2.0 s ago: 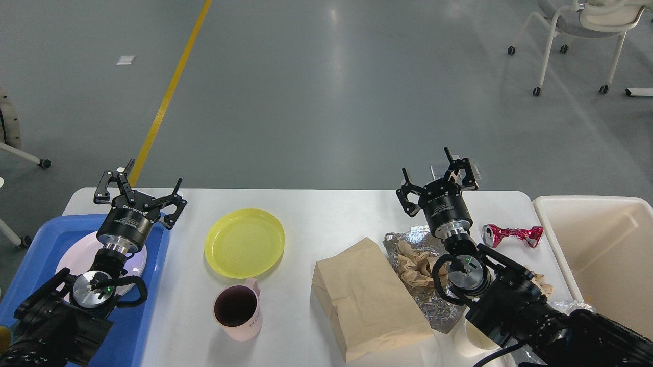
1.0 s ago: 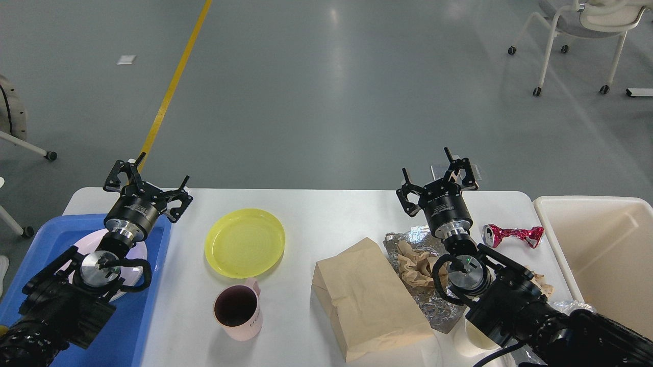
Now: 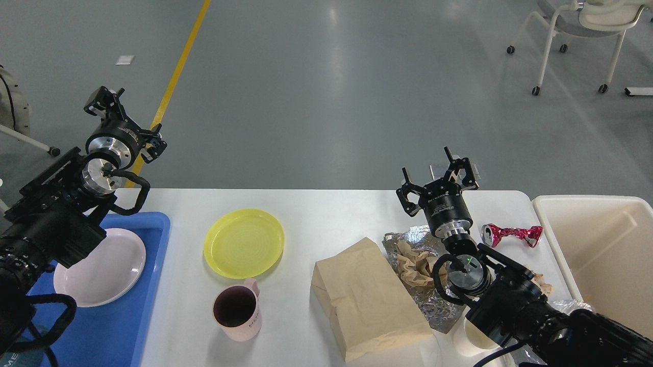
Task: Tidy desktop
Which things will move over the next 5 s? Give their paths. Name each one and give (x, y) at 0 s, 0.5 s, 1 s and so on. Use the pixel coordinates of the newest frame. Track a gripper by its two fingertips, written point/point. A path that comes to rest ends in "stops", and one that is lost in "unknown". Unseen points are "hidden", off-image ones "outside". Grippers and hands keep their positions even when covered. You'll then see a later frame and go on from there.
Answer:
robot's left gripper: (119, 87)/(151, 121) (124, 62)/(134, 105) (105, 41)/(99, 84) (135, 70)/(109, 99) (194, 133)/(150, 138) (184, 199)/(137, 200) (152, 279)/(101, 285) (97, 307)/(37, 319) (36, 324)/outside (21, 312)/outside (39, 338)/outside

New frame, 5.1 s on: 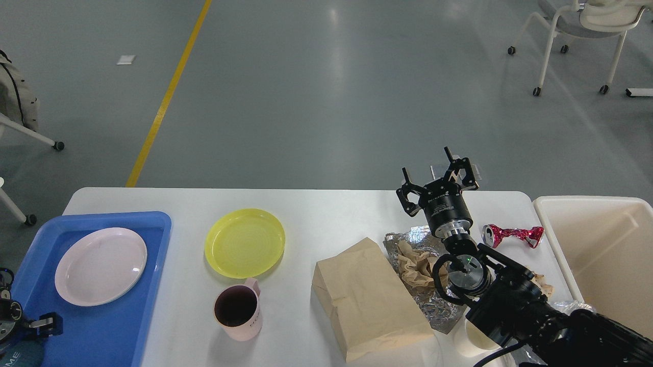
pink mug: (238, 311) (238, 311) (238, 311) (238, 311) (238, 311) (238, 311) (233, 314) (231, 309) (181, 236) (105, 250) (92, 302)
robot's left gripper: (41, 337)/outside (60, 267)/(1, 279) (184, 226)/(135, 223) (214, 287)/(171, 283) (235, 300)/(193, 300) (226, 317)/(196, 318) (214, 316)/(214, 316) (214, 313)/(214, 313) (160, 239)/(160, 239) (83, 251)/(83, 251) (62, 313)/(62, 313)

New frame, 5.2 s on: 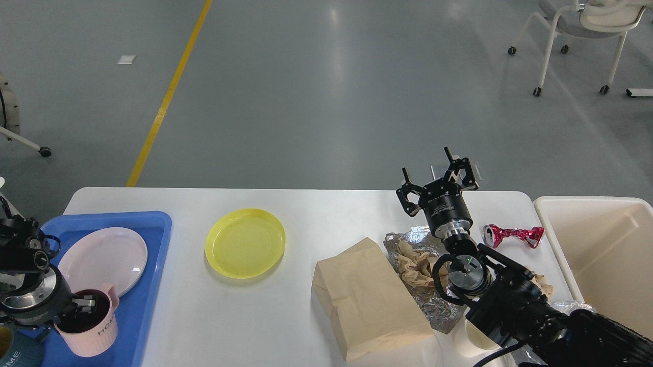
pink mug: (88, 321) (81, 341) (78, 346) stops
robot's left gripper: (62, 339)/(62, 339) (76, 341)/(42, 345) (80, 317)/(21, 325) (89, 197)/(27, 201) (163, 170)/(111, 179) (208, 232)/(165, 242) (219, 253)/(180, 268) (218, 254)/(185, 272) (216, 259)/(194, 272) (220, 264)/(209, 271) (216, 266)/(209, 270)

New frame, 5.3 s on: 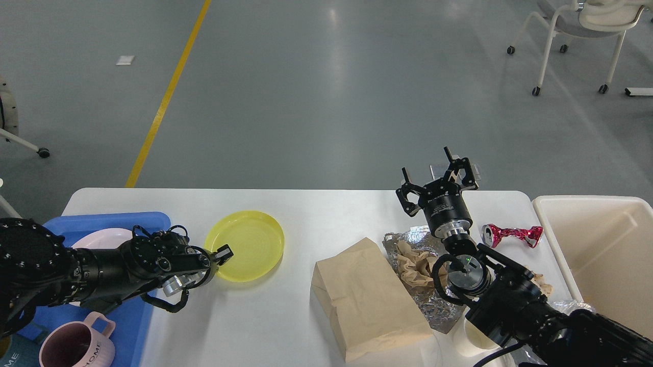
yellow plate: (245, 247) (243, 249) (241, 249) (220, 229) (164, 198) (128, 225) (92, 252) (92, 253) (101, 257) (103, 263) (103, 263)
robot's left gripper: (212, 268)/(210, 270) (205, 270)/(205, 270) (202, 273)/(202, 273) (170, 229)/(170, 229) (111, 187)/(111, 187) (57, 248)/(57, 248) (35, 272)/(35, 272) (44, 276)/(44, 276) (56, 277)/(49, 281) (68, 259)/(24, 289) (49, 223)/(3, 254)

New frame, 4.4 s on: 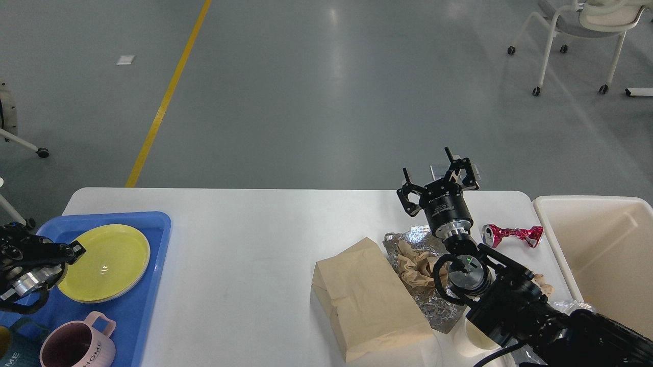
robot's left gripper: (67, 262)/(27, 289) (57, 245)/(12, 276) (80, 165)/(32, 191) (156, 117)/(100, 117) (263, 107)/(232, 137) (216, 111)/(217, 152) (143, 95)/(158, 134) (104, 96)/(143, 122) (95, 110)/(137, 133) (122, 147)/(163, 166) (121, 146)/(163, 165)

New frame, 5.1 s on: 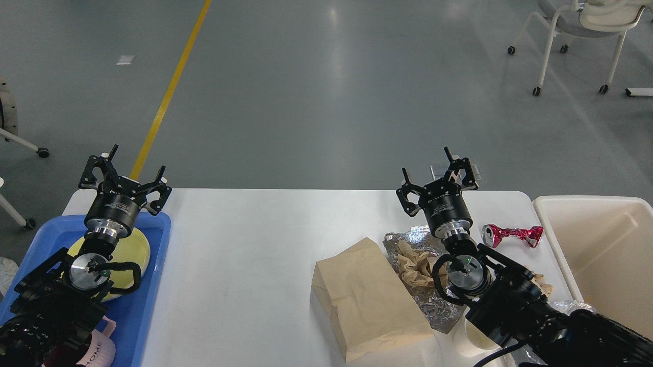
robot's right gripper: (442, 143)/(404, 163) (442, 144)/(404, 163) (442, 144)/(404, 163) (442, 143)/(404, 163) (443, 142)/(405, 161) (439, 105)/(402, 129) (501, 26)/(468, 65) (474, 34)/(477, 75) (425, 161)/(466, 167) (415, 244)/(474, 238) (383, 288)/(427, 316)

